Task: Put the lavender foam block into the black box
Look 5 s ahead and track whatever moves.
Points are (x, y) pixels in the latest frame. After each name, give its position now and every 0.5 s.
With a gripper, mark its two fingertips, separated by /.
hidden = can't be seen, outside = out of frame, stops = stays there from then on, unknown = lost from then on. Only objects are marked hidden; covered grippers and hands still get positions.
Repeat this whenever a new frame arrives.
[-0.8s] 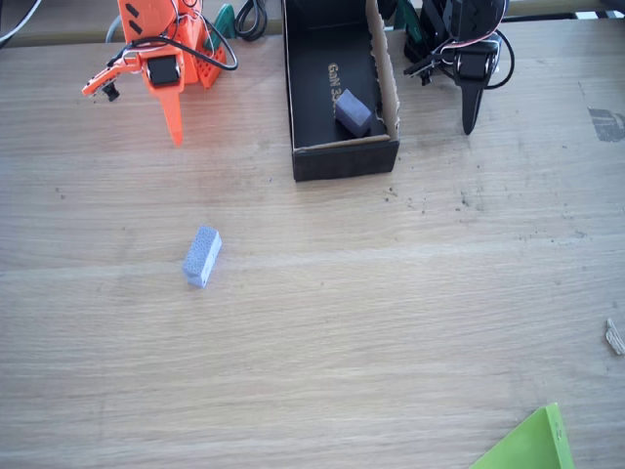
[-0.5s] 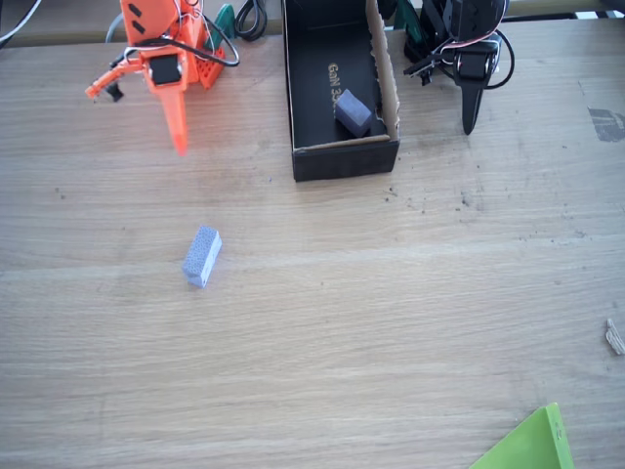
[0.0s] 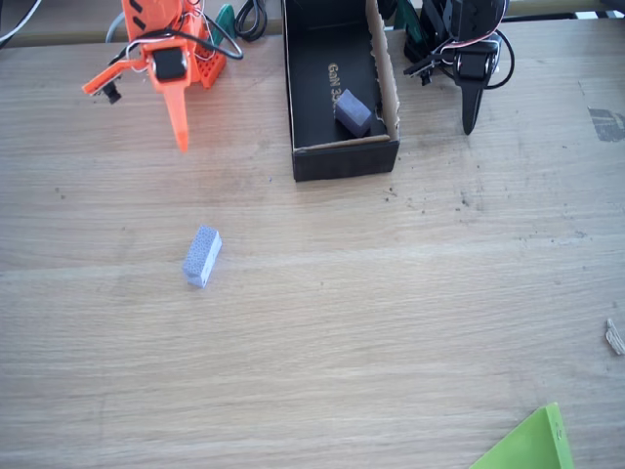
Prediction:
left gripper: (184, 150)/(183, 148) (147, 108)/(147, 107) (155, 129)/(152, 127) (168, 140)/(164, 138) (182, 148)/(178, 146) (198, 166)/(194, 164) (210, 198)/(205, 196) (205, 210)/(200, 207) (206, 224)/(194, 216) (207, 239)/(177, 215) (201, 257)/(153, 210)

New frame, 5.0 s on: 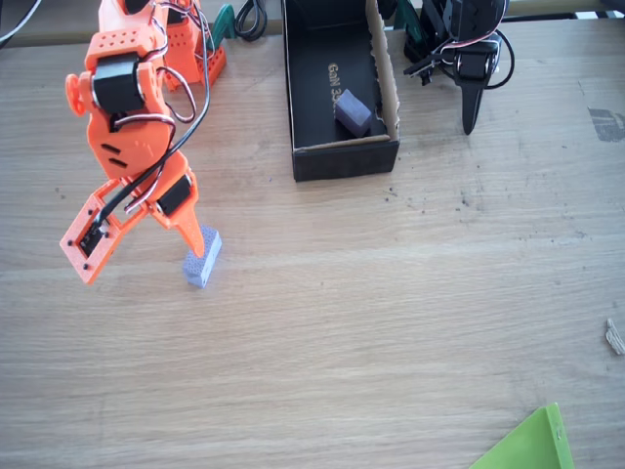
lavender foam block: (202, 256) (202, 256) (202, 256) (202, 256) (202, 256) (197, 255) (195, 231) (242, 141) (325, 71) (360, 73) (364, 90)
left gripper: (201, 257)/(153, 210) (221, 257)/(170, 209) (212, 261)/(159, 210) (220, 265)/(169, 223) (222, 279)/(175, 239) (210, 267)/(180, 243) (204, 238)/(181, 220) (254, 141)/(229, 131) (337, 68)/(313, 68) (387, 39)/(348, 59) (281, 69)/(257, 80)

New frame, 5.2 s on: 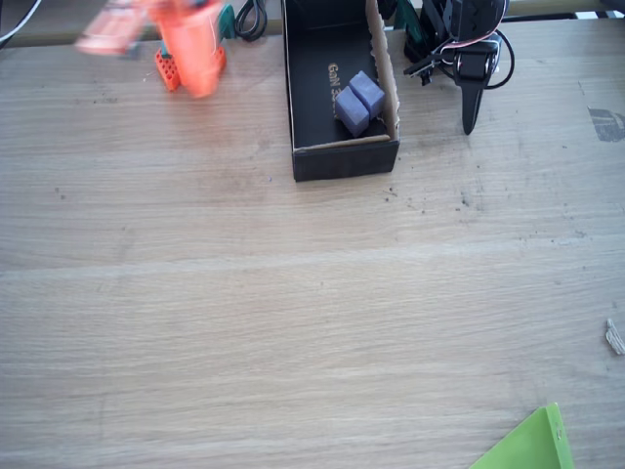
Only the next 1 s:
left gripper: (203, 96)/(197, 95) (165, 163)/(164, 158) (171, 153)/(170, 149)

